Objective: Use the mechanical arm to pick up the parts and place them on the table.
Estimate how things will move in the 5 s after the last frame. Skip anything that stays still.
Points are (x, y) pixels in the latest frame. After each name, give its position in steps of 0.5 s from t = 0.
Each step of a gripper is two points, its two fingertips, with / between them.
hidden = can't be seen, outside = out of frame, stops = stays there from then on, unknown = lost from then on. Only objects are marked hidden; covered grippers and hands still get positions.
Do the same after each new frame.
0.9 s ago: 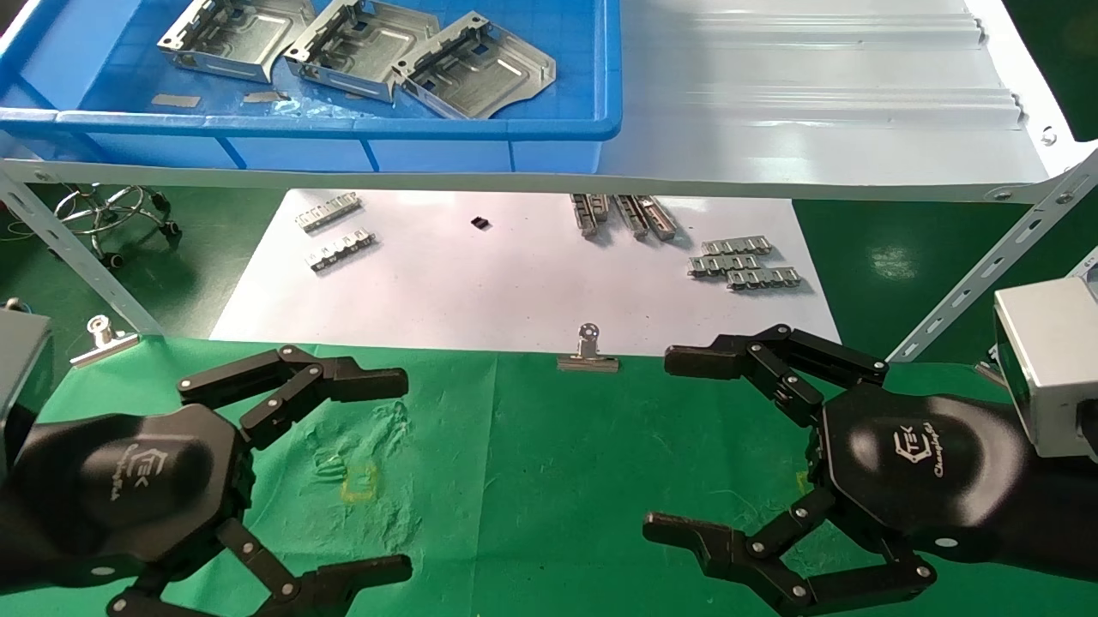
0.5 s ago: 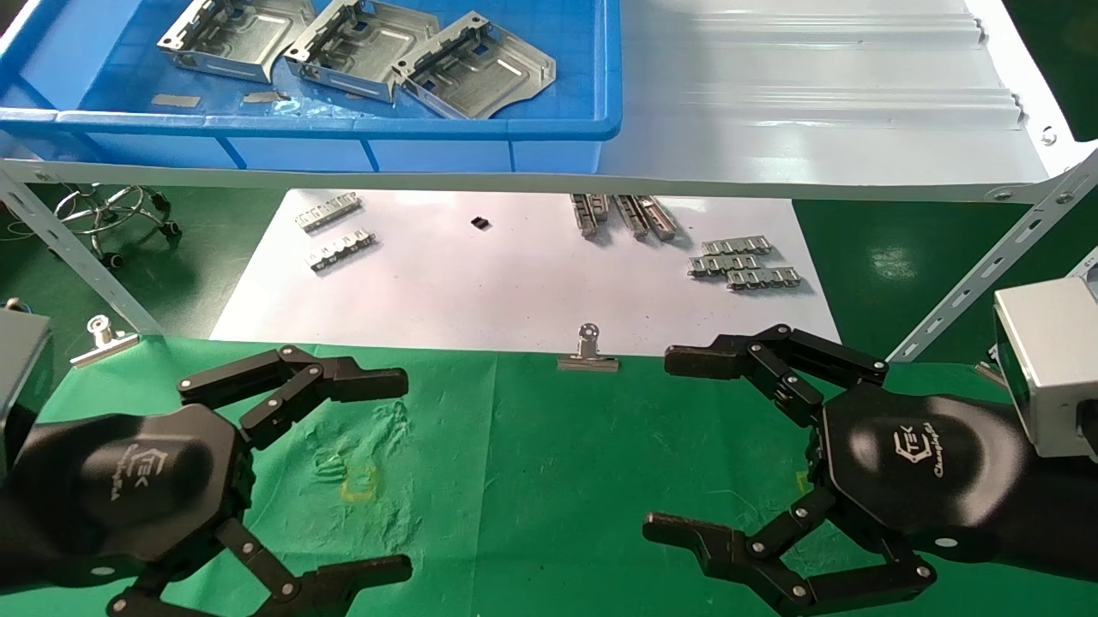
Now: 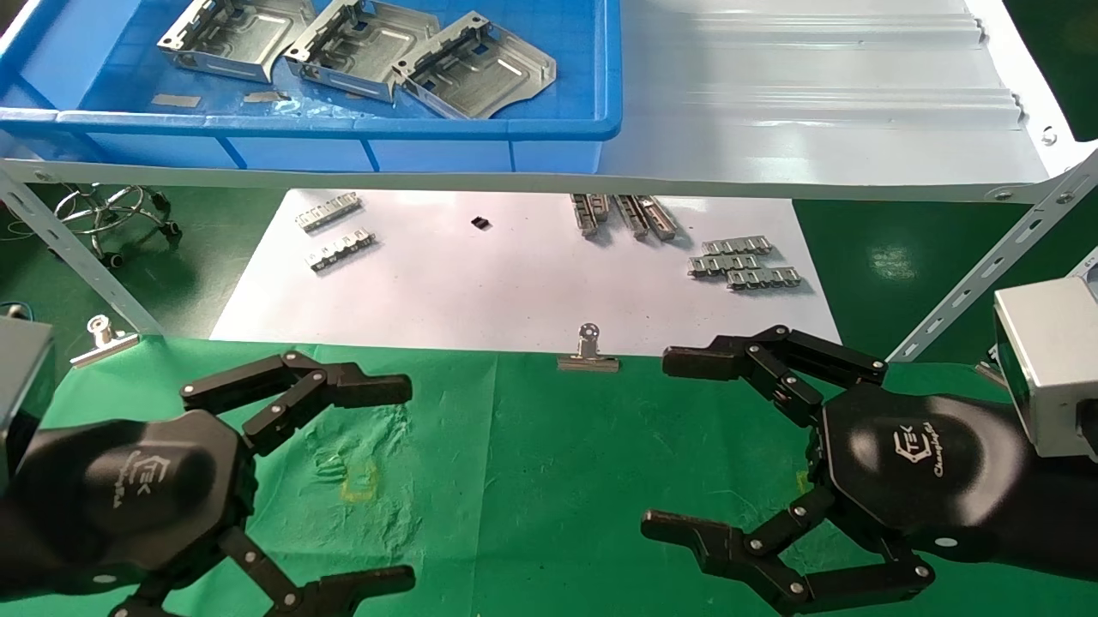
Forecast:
stamped metal bracket: (237, 33) (237, 33) (237, 33) (237, 33) (237, 33) (237, 33) (236, 31) (234, 29) (231, 11) (280, 11) (316, 144)
robot's left gripper: (378, 537)/(378, 392) (410, 272)/(375, 185) (341, 80)/(284, 38) (279, 26)/outside (241, 26)/outside (230, 29)/(159, 6) (221, 32)/(168, 15) (206, 30)/(185, 23) outside outside (293, 110)/(287, 97)
robot's right gripper: (599, 530)/(615, 373) (590, 512)/(604, 383) (578, 475)/(587, 409) (577, 449)/(579, 432) stops

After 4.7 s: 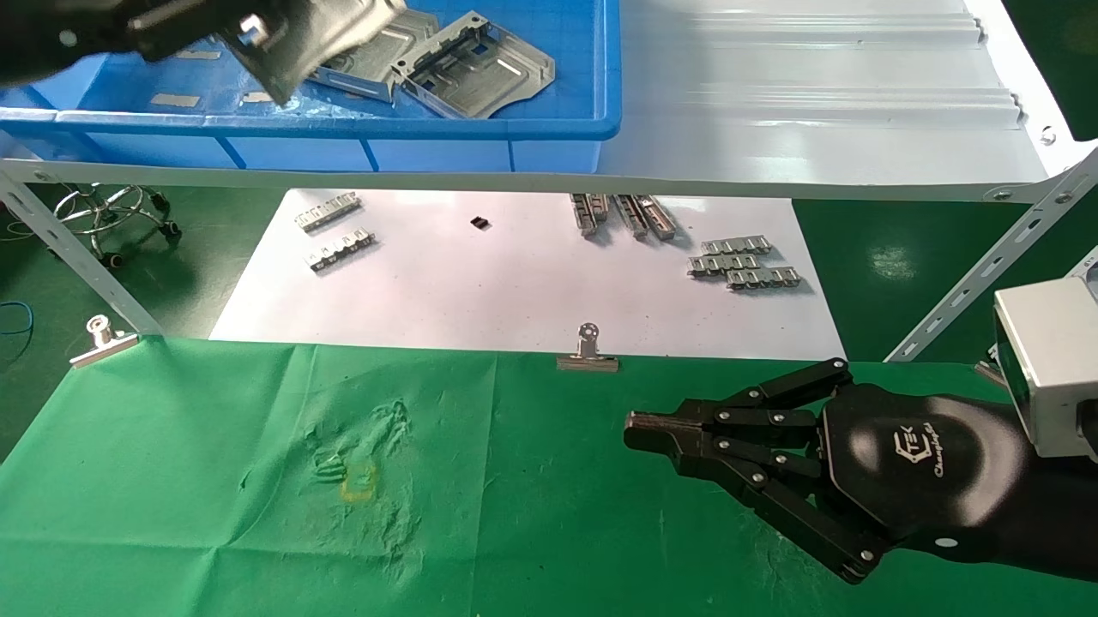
stamped metal bracket: (314, 19) (318, 227) (321, 436) (336, 512) (347, 500) (351, 489) stops
robot's left gripper: outside (292, 180)/(288, 166) (312, 397)/(313, 383) (332, 480)/(334, 468) (347, 465)/(349, 454) (346, 459)/(348, 447) (340, 460)/(342, 427) (356, 462)/(354, 395) (371, 468)/(365, 377) (378, 484)/(371, 377) (373, 539)/(374, 404)
robot's right gripper: (577, 444)/(578, 436) (577, 444)/(578, 436) (577, 444)/(578, 436) (577, 444)/(578, 436) (577, 444)/(578, 436) (577, 444)/(578, 436) (577, 444)/(578, 436) (577, 446)/(578, 434) (577, 467)/(584, 415) (587, 506)/(601, 387) (598, 528)/(613, 374)

